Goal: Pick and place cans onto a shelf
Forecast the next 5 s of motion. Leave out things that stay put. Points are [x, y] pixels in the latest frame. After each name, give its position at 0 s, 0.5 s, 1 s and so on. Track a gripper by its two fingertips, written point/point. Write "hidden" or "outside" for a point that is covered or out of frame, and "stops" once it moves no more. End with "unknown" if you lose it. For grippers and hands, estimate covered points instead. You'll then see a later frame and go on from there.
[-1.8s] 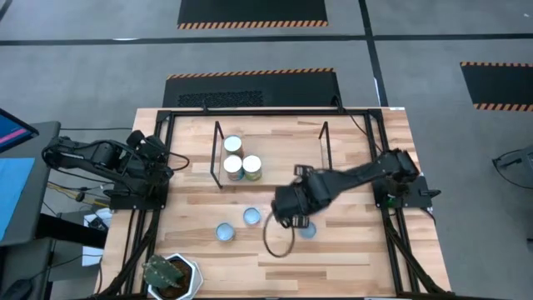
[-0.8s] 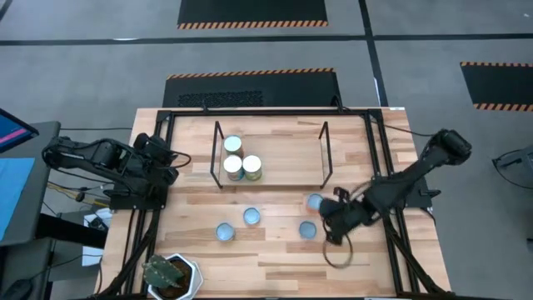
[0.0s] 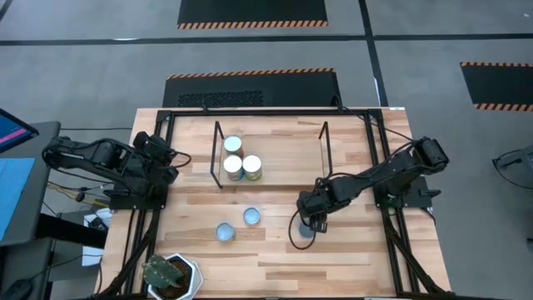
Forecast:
robot's left gripper: [175, 151]/[177, 154] [175, 151]/[177, 154] [175, 151]/[177, 154] [175, 150]/[177, 152] [175, 149]/[178, 152] [176, 157]/[178, 160] [176, 163]/[178, 166] [176, 163]/[178, 166] [180, 160]/[182, 163] stops
robot's right gripper: [312, 215]/[313, 205] [301, 213]/[301, 212] [282, 170]/[282, 169] [276, 155]/[276, 155] [273, 156]/[274, 152] [280, 175]/[281, 169] [301, 202]/[302, 196] [300, 219]/[301, 214] [303, 239]/[303, 233] [305, 243]/[306, 237] [302, 244]/[303, 238]

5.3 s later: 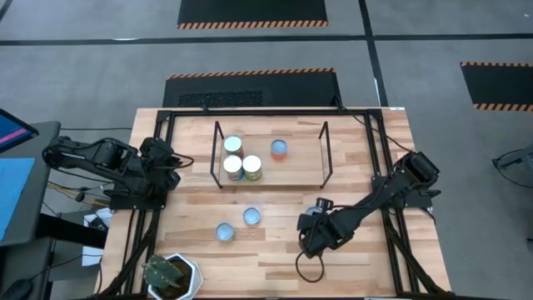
short silver-lidded can: [314, 216] hidden hidden hidden [283, 187] hidden hidden hidden hidden hidden [302, 152]
robot's right gripper: [309, 227]/[310, 222] [309, 223]/[310, 218] [309, 226]/[310, 220] [297, 228]/[297, 227] [277, 190]/[277, 190] [276, 180]/[276, 180] [293, 166]/[293, 166] [296, 156]/[296, 155] [295, 158]/[297, 154] [289, 168]/[291, 164] [277, 221]/[277, 216]

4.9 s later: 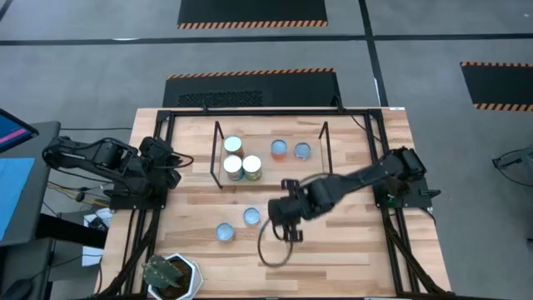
short yellow can: [225, 232] [225, 232] [225, 232] [225, 232] [225, 232] [242, 230] [279, 187] hidden hidden hidden [278, 168]
robot's left gripper: [181, 159]/[183, 161] [181, 159]/[183, 161] [226, 202]/[226, 206] [226, 219]/[225, 223] [225, 222]/[225, 226] [242, 221]/[242, 221] [278, 180]/[278, 180] [283, 164]/[283, 164] [278, 157]/[278, 157] [279, 158]/[279, 159] [264, 164]/[264, 165]
robot's right gripper: [280, 216]/[279, 211] [280, 224]/[281, 219] [288, 226]/[289, 221] [289, 225]/[290, 220] [291, 225]/[292, 220] [307, 222]/[308, 217] [324, 228]/[325, 223] [325, 233]/[327, 228] stops

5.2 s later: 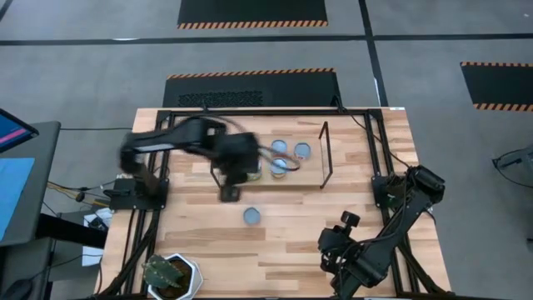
short orange can: [252, 217] [252, 217] [252, 217] hidden hidden hidden hidden [281, 207] [293, 192] hidden hidden
robot's left gripper: [251, 178]/[251, 179] [188, 176]/[188, 178] [202, 192]/[202, 192] [206, 201]/[206, 201] [212, 204]/[212, 204] [214, 205]/[214, 205] [215, 204]/[215, 204] stops
robot's right gripper: [324, 232]/[326, 227] [314, 231]/[316, 227] [279, 231]/[279, 226] [257, 223]/[256, 218] [252, 229]/[251, 224] [255, 227]/[254, 223] [262, 227]/[262, 226] [278, 218]/[278, 217] [290, 199]/[290, 199] [297, 179]/[297, 179] [299, 179]/[299, 179]

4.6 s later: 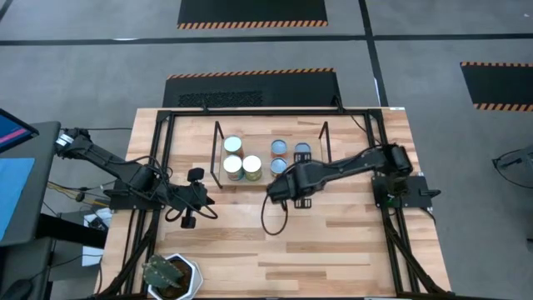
robot's left gripper: [215, 203]/[215, 203] [215, 200]/[215, 200] [216, 198]/[216, 199] [216, 198]/[216, 199] [216, 199]/[216, 199] [216, 199]/[216, 199] [211, 207]/[211, 207] [204, 229]/[204, 229] [202, 212]/[202, 212] [198, 199]/[198, 199] [199, 196]/[199, 196]
robot's right gripper: [301, 177]/[301, 177] [300, 179]/[300, 178] [296, 179]/[296, 178] [299, 179]/[299, 176] [298, 176]/[299, 173] [293, 187]/[293, 183] [306, 223]/[305, 218] [310, 244]/[308, 240] [315, 224]/[313, 220] [321, 201]/[319, 198] [330, 199]/[328, 195]

